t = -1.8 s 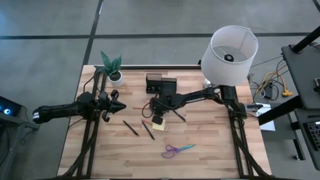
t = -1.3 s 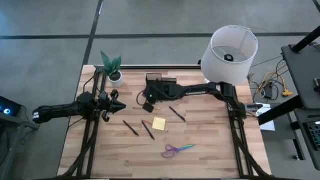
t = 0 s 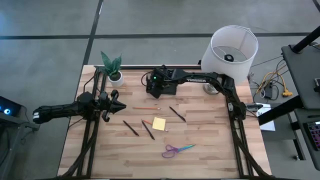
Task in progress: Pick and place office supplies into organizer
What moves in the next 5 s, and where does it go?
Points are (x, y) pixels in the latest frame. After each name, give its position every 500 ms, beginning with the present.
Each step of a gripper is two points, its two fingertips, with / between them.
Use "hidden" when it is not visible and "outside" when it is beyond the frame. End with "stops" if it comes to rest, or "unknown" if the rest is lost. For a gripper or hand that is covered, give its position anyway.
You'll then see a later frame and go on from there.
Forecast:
robot's left gripper: (125, 107)/(125, 108) (125, 107)/(125, 108) (125, 107)/(125, 108) (125, 107)/(125, 108) (125, 107)/(125, 108) (125, 107)/(125, 108) (124, 104)/(124, 104) (124, 104)/(124, 104) (124, 103)/(124, 104) (125, 95)/(125, 95) (131, 106)/(131, 106)
robot's right gripper: (156, 86)/(157, 85) (154, 85)/(156, 83) (152, 90)/(155, 87) (155, 109)/(156, 105) (159, 108)/(159, 105) (156, 107)/(156, 104) (168, 105)/(170, 103) (179, 118)/(182, 114) (184, 118)/(187, 114) (182, 113)/(185, 110) (172, 108)/(175, 104)

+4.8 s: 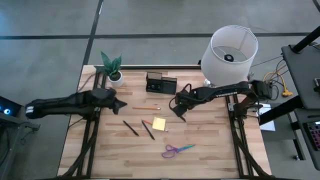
robot's left gripper: (127, 105)/(127, 105) (130, 109)/(130, 109) (134, 109)/(134, 109) (134, 109)/(134, 109) (137, 109)/(137, 109) (137, 108)/(137, 108) (134, 108)/(134, 108) (134, 106)/(134, 106) (137, 106)/(137, 106) stops
robot's right gripper: (181, 109)/(184, 106) (166, 107)/(167, 103) (162, 105)/(163, 101) (164, 109)/(164, 105) (160, 110)/(160, 106) stops

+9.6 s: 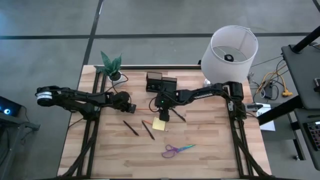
orange pencil: (146, 109) (146, 109) (146, 109) (146, 109) (146, 109) (147, 104) (149, 91) (153, 82) (156, 79) stops
robot's left gripper: (135, 109)/(135, 109) (135, 109)/(135, 109) (136, 109)/(136, 109) (136, 109)/(136, 109) (135, 109)/(135, 109) (137, 108)/(137, 108) (137, 104)/(137, 104) stops
robot's right gripper: (158, 111)/(158, 107) (158, 110)/(158, 108) (159, 111)/(159, 109) (158, 110)/(158, 109) (158, 111)/(158, 109) (158, 110)/(158, 109) (159, 95)/(159, 94) (166, 83)/(166, 83) (174, 71)/(174, 70) (174, 72)/(174, 72) (168, 73)/(167, 73)

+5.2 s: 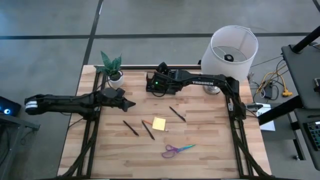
robot's left gripper: (135, 103)/(135, 103) (135, 104)/(135, 104) (135, 104)/(135, 104) (135, 111)/(135, 111) (141, 116)/(141, 116) (143, 118)/(143, 118) (142, 117)/(142, 117) (142, 119)/(142, 119) stops
robot's right gripper: (169, 74)/(167, 73) (167, 76)/(166, 72) (165, 108)/(167, 105) (173, 125)/(175, 121) (171, 133)/(174, 129) (172, 133)/(174, 131) (171, 129)/(172, 127) (170, 128)/(172, 125) stops

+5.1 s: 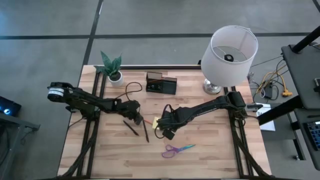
robot's right gripper: (172, 126)/(174, 124) (172, 125)/(173, 123) (172, 124)/(173, 122) (172, 125)/(174, 123) (172, 131)/(172, 128) (165, 131)/(166, 127) (165, 133)/(167, 128) (165, 134)/(167, 129) (165, 134)/(167, 129) (165, 132)/(167, 128) (166, 132)/(167, 129)

